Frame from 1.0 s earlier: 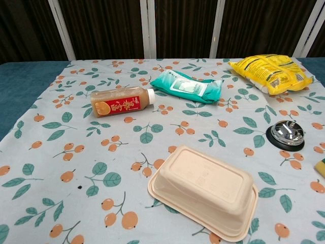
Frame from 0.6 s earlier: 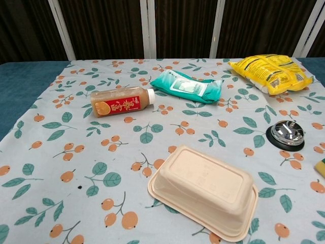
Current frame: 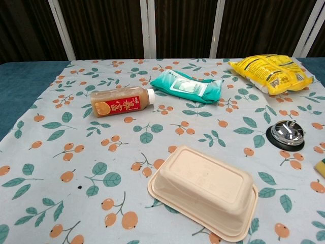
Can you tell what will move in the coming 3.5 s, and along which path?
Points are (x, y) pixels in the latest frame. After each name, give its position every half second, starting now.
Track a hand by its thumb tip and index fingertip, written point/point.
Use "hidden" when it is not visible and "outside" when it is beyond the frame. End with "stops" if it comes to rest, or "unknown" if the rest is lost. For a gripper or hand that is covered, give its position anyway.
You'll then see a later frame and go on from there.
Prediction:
robot hand: outside (324, 84)/(297, 68) (309, 99)/(275, 87) (290, 115)/(256, 105) (283, 124)/(251, 114) (287, 112)/(253, 101) (293, 90)/(256, 76) outside

